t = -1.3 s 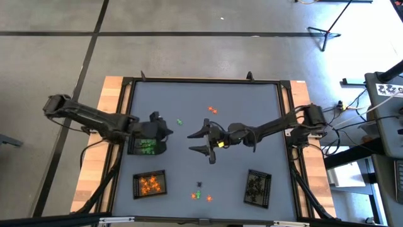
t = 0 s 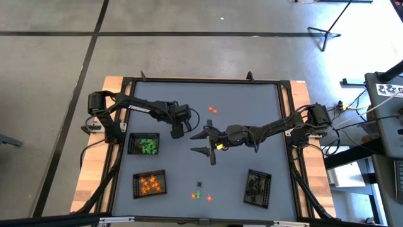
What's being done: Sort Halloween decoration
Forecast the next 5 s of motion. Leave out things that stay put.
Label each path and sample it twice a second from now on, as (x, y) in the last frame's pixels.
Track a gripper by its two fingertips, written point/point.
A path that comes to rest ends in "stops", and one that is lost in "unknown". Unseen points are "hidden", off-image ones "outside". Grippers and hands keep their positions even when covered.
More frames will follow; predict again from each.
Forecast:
black toy spider: (199, 184) (199, 184) (199, 184) (199, 184) (199, 184) (199, 184) (199, 184) hidden hidden (183, 175) (181, 174)
robot's left gripper: (179, 120)/(180, 126) (179, 125)/(179, 126) (165, 126)/(165, 127) (148, 135)/(149, 139) (160, 135)/(160, 143) (171, 155)/(168, 162) stops
robot's right gripper: (190, 149)/(190, 139) (190, 149)/(190, 139) (190, 149)/(190, 139) (190, 149)/(190, 139) (191, 149)/(191, 140) (199, 174)/(197, 164) (200, 188)/(199, 178) (199, 189)/(198, 179) (200, 182)/(200, 178) (204, 179)/(204, 179) (195, 178)/(195, 176)

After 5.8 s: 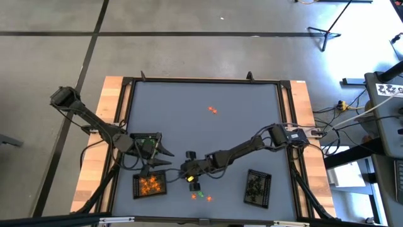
black toy spider: (180, 174) hidden hidden hidden hidden hidden hidden hidden hidden hidden (196, 151)
robot's left gripper: (174, 157)/(172, 163) (174, 157)/(172, 163) (174, 157)/(172, 164) (170, 153)/(170, 159) (158, 156)/(158, 162) (161, 155)/(159, 161) (161, 155)/(159, 161) (161, 154)/(159, 159) (161, 158)/(161, 158) (177, 155)/(177, 155) (192, 149)/(192, 149)
robot's right gripper: (181, 177)/(181, 171) (183, 173)/(183, 173) (188, 168)/(188, 168) (188, 164)/(188, 162) (190, 168)/(189, 166) (195, 167)/(195, 165) (197, 164)/(198, 162) (205, 161)/(205, 159) (204, 162)/(204, 160) (204, 162)/(204, 160) (198, 156)/(199, 151)

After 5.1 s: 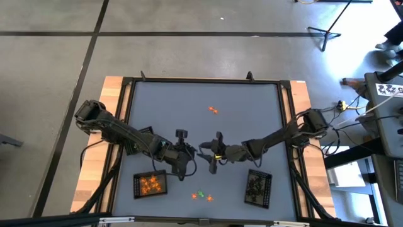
black toy spider: (196, 151) (197, 151) (197, 151) hidden hidden hidden hidden hidden (256, 188) stops
robot's left gripper: (193, 150)/(193, 150) (196, 151)/(196, 151) (196, 151)/(196, 151) (195, 152)/(194, 156) (186, 148)/(186, 156) (183, 157)/(182, 166) (183, 157)/(182, 165) (183, 156)/(182, 165) (180, 163)/(178, 172) stops
robot's right gripper: (197, 155)/(199, 148) (195, 154)/(197, 146) (196, 151)/(196, 150) (196, 152)/(196, 152) (214, 162)/(214, 161) (248, 190)/(248, 190) (252, 194)/(255, 188) (231, 151)/(234, 145) (216, 115)/(220, 110) (214, 114)/(218, 110) (214, 117)/(214, 117)

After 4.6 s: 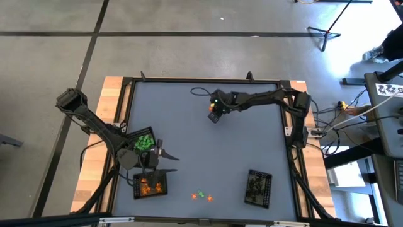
orange toy spider: hidden hidden hidden hidden hidden hidden hidden hidden (170, 162) (153, 180) (153, 181)
robot's left gripper: (179, 161)/(178, 170) (179, 161)/(178, 170) (175, 153)/(175, 161) (174, 150)/(175, 157) (176, 146)/(177, 154) (177, 152)/(177, 160) (177, 148)/(178, 156) (177, 151)/(177, 152) (169, 163)/(169, 163) (147, 187)/(146, 188) (153, 179)/(151, 186)
robot's right gripper: (214, 114)/(217, 111) (212, 119)/(212, 118) (195, 137)/(195, 137) (179, 148)/(179, 148) (176, 150)/(176, 150) (175, 152)/(175, 152) (175, 152)/(175, 152) (175, 153)/(175, 152) (179, 159)/(180, 149) (182, 165)/(183, 153) (189, 150)/(191, 140)

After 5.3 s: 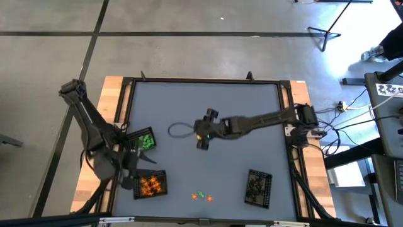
orange toy spider: (210, 108) hidden hidden hidden hidden hidden hidden hidden hidden (183, 142) (172, 159)
robot's left gripper: (157, 165)/(155, 171) (158, 153)/(157, 158) (161, 149)/(160, 154) (162, 150)/(160, 155) (163, 147)/(162, 152) (170, 145)/(170, 152) (181, 138)/(183, 146) (182, 138)/(184, 145) (183, 137)/(184, 144) (184, 141)/(184, 142) (178, 151)/(178, 151)
robot's right gripper: (195, 133)/(198, 124) (209, 105)/(215, 100) (209, 109)/(214, 104) (211, 109)/(211, 109) (195, 120)/(195, 119) (183, 137)/(183, 136) (182, 139)/(182, 138) (181, 142)/(181, 141) (181, 142)/(181, 141) (181, 142)/(181, 141) (182, 149)/(182, 137)

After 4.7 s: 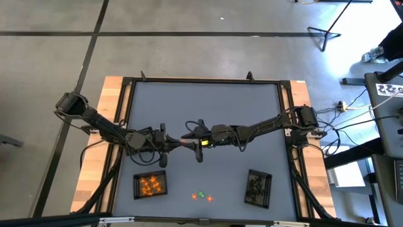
orange toy spider: (183, 142) (165, 171) (161, 174) (156, 177) (153, 180) stops
robot's left gripper: (184, 143)/(184, 143) (167, 170)/(167, 170) (151, 181)/(151, 181) (151, 182)/(151, 182) (151, 182)/(151, 182) (148, 186)/(148, 186) (151, 184)/(151, 184) stops
robot's right gripper: (180, 145)/(181, 139) (183, 150)/(183, 137) (184, 152)/(183, 140) (187, 157)/(186, 145) (202, 177)/(201, 165) (207, 187)/(206, 174) (208, 186)/(207, 174) (207, 186)/(207, 174) (208, 188)/(208, 177) (214, 201)/(212, 189) (212, 203)/(210, 191)

